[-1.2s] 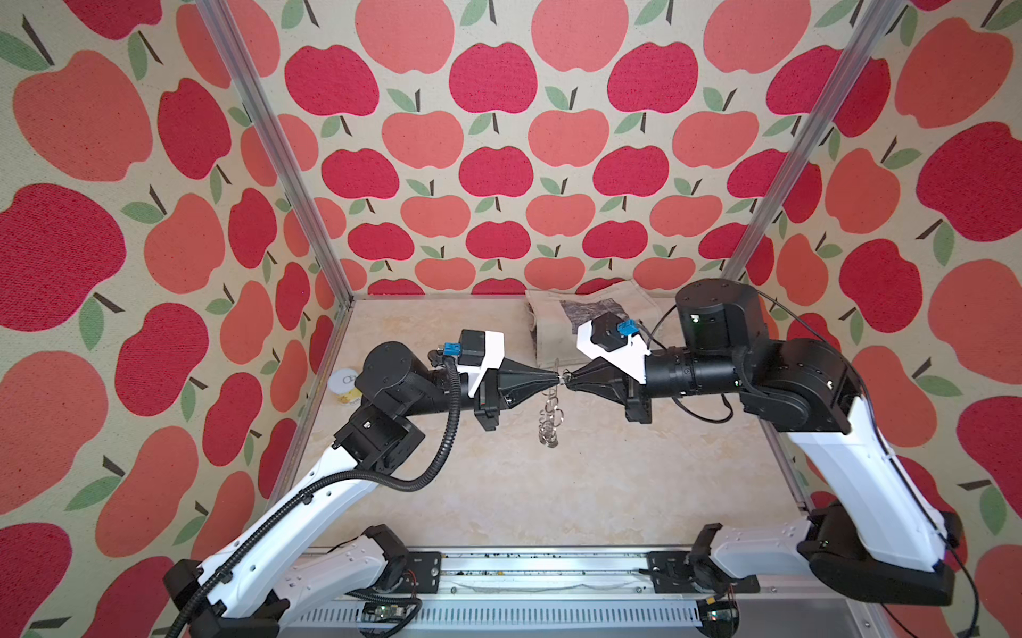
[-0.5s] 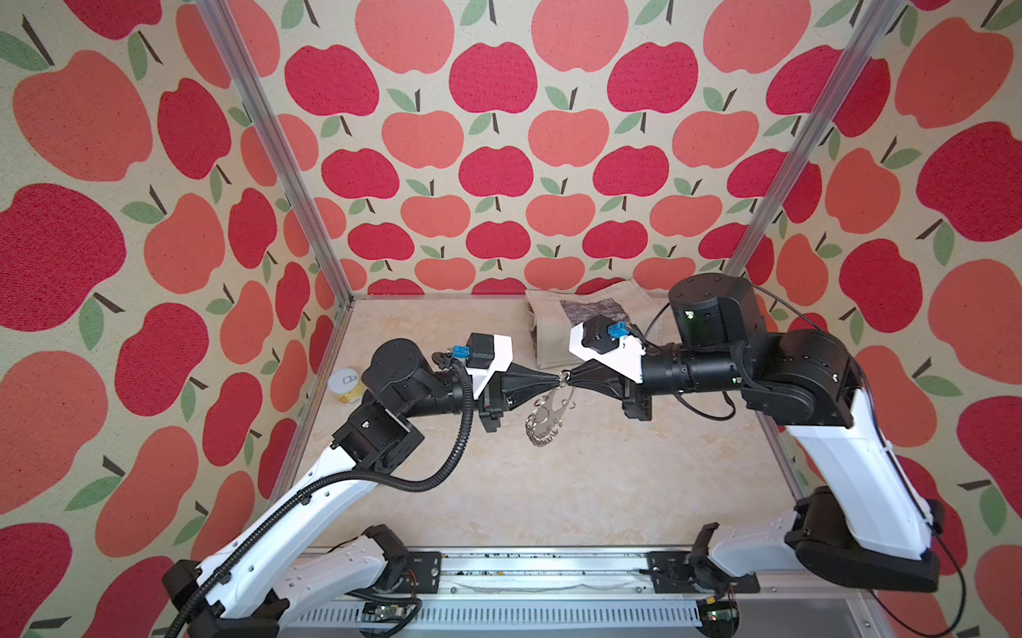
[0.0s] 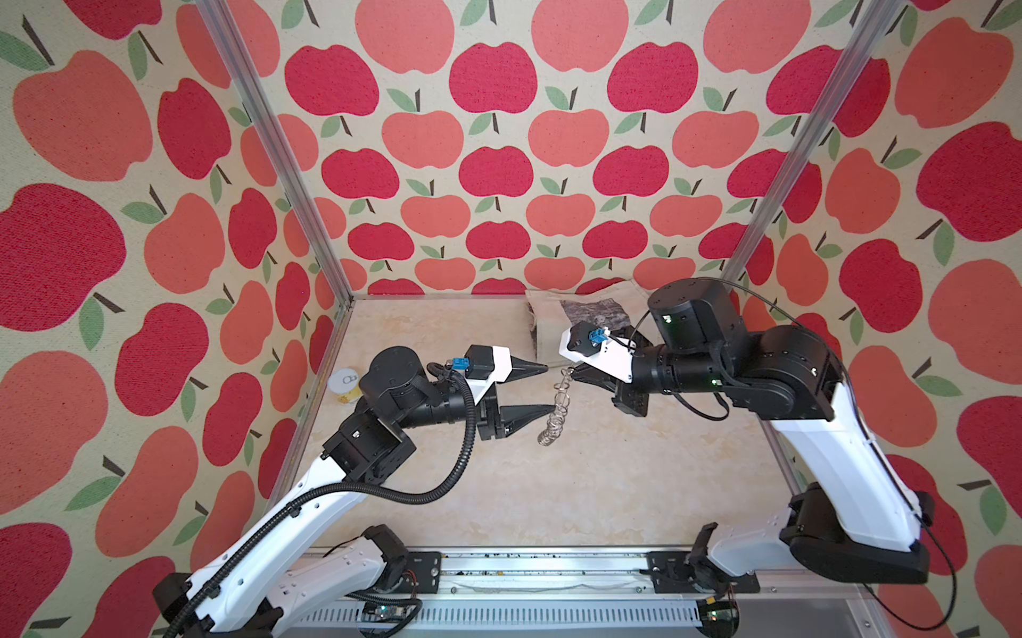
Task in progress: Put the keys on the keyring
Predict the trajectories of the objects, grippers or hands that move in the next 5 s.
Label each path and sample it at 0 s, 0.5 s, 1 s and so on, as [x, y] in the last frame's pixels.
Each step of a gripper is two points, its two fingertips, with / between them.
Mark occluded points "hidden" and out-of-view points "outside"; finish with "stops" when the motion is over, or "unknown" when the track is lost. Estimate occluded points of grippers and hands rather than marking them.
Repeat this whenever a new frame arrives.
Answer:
metal keyring plate with small rings: [557, 412] [569, 416] [569, 421] [514, 416] [515, 435] [533, 445] stops
robot's left gripper: [546, 369]/[553, 406] [501, 359]/[527, 402] [468, 363]/[505, 400] [449, 375]/[488, 407] [451, 381]/[490, 411] [457, 382]/[495, 412] [433, 373]/[477, 392] [388, 373]/[434, 376] [373, 389]/[414, 386] stops
robot's right gripper: [574, 376]/[575, 374] [580, 390]/[581, 388] [579, 403]/[580, 401] [519, 397]/[520, 395] [549, 440]/[550, 439] [573, 464]/[580, 459] [583, 438]/[605, 429] [599, 396]/[633, 388] [636, 383]/[676, 378] [657, 390]/[698, 389] [652, 383]/[692, 382]

